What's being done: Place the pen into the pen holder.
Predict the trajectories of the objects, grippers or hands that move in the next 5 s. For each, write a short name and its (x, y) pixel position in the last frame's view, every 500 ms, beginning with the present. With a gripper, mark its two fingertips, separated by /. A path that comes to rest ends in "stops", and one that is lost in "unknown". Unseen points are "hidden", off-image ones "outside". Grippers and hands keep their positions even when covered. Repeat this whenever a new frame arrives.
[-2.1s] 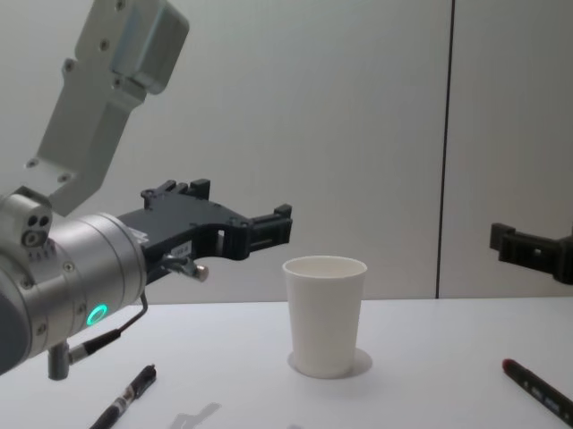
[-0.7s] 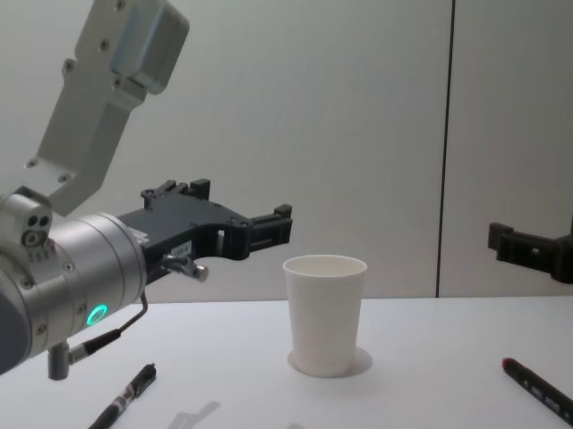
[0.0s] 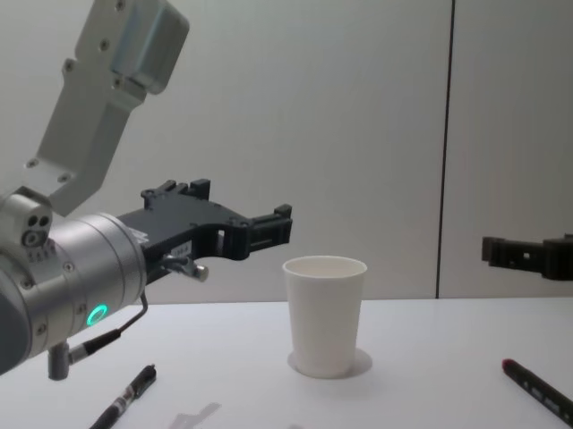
black marker with red ends: (545, 393) (545, 393) (545, 393) (545, 393) (545, 393) (545, 393) (545, 393) (545, 393) (545, 393) (545, 391) (544, 379)
right gripper: (486, 249)/(568, 243) (489, 262)/(564, 256) (491, 283)/(565, 279) (494, 304)/(566, 303) (491, 324)/(561, 321) (489, 341)/(556, 336) (495, 352)/(560, 346) (497, 357)/(562, 351) (495, 366)/(554, 359) (507, 378)/(547, 369) (511, 366)/(535, 358)

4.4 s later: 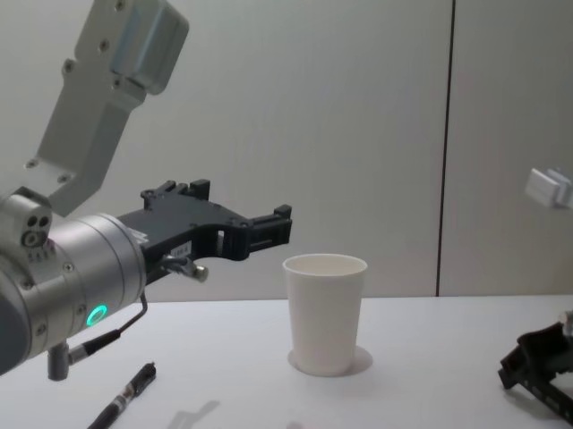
black marker with red ends: (545, 393) (544, 382) (543, 370) (537, 320) (534, 274) (526, 233) (496, 194) (446, 166) (391, 162) (352, 169) (332, 179)
right gripper: (506, 380)/(550, 371) (510, 368)/(538, 360) (515, 357)/(526, 349) (506, 301)/(517, 293) (500, 250)/(513, 242) (492, 202)/(506, 194) (467, 161)/(484, 153) (423, 133)/(442, 124) (372, 129)/(391, 121) (334, 136)/(352, 128) (313, 145)/(332, 137)

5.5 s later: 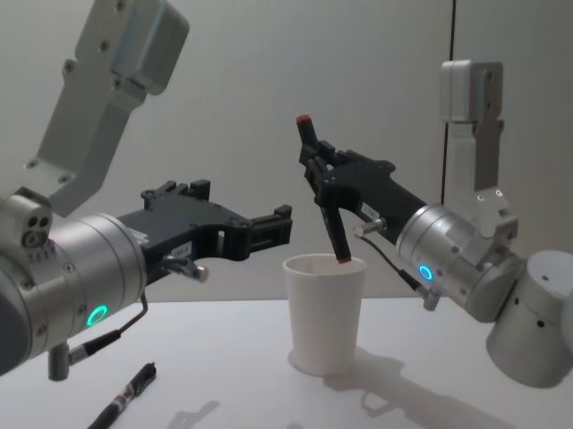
black marker with red ends: (323, 189) (314, 265) (310, 295) stops
left gripper: (286, 214)/(203, 188) (286, 214)/(203, 188) (286, 214)/(203, 188) (286, 214)/(203, 188) (286, 214)/(203, 188) (286, 214)/(203, 188) (286, 214)/(203, 188) (286, 214)/(203, 188) (280, 216)/(198, 190) (272, 219)/(190, 193) (248, 235)/(167, 208)
right gripper: (304, 156)/(323, 147) (296, 160)/(337, 149) (311, 163)/(364, 152) (342, 166)/(398, 155) (373, 168)/(433, 158) (419, 178)/(482, 168) (475, 194)/(541, 182) (514, 202)/(564, 192) (535, 206)/(571, 196) (543, 207)/(571, 197) (548, 207)/(571, 198)

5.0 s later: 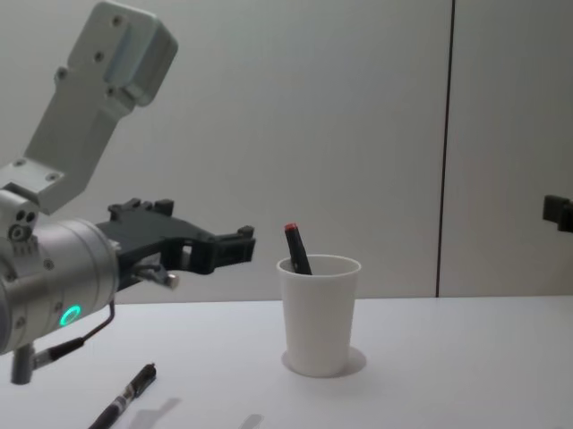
left gripper: (248, 235)/(167, 208) (201, 273)/(120, 245) (149, 307)/(68, 282) (143, 332)/(61, 310) (137, 357)/(54, 338) (147, 369)/(65, 350) (153, 381)/(72, 362) (144, 394)/(63, 374) (134, 402)/(54, 383) (116, 411)/(89, 400) (114, 415)/(103, 408)

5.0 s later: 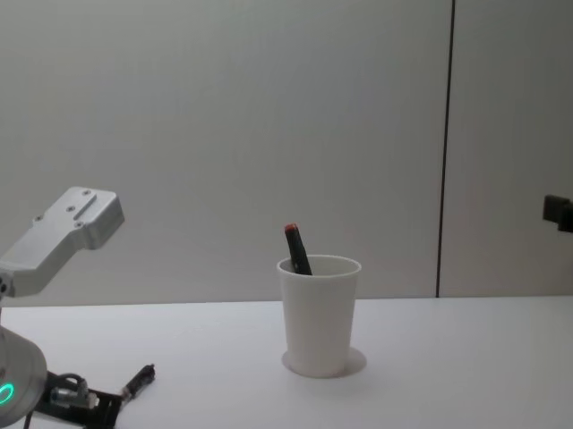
black and silver ballpoint pen: (116, 405) (121, 406) (121, 376) (121, 333) (139, 267) (183, 209) (248, 174) (313, 140) (377, 146) (414, 164) (423, 173)
left gripper: (114, 415)/(103, 408) (118, 416)/(108, 409) (117, 387)/(107, 380) (115, 348)/(106, 341) (131, 283)/(122, 276) (173, 226)/(163, 219) (236, 193)/(226, 187) (300, 161)/(289, 155) (361, 169)/(349, 160) (394, 189)/(381, 175) (406, 195)/(391, 181)

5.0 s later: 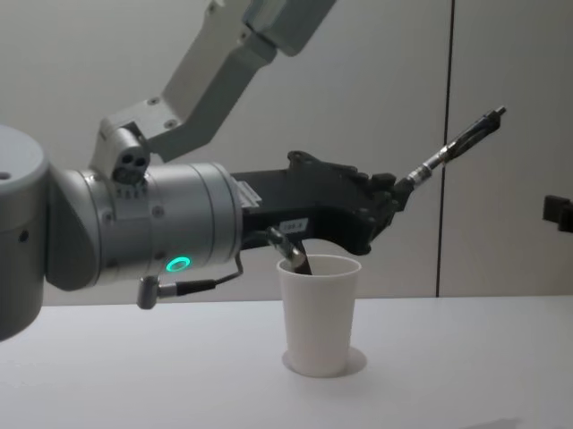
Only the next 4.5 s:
right gripper: (548, 207)/(571, 198) (548, 207)/(571, 198) (550, 205)/(571, 196) (554, 185)/(571, 186) (553, 158)/(571, 175) (534, 132)/(555, 166) (515, 106)/(538, 157) (477, 103)/(503, 164) (435, 114)/(461, 179) (421, 110)/(447, 175)

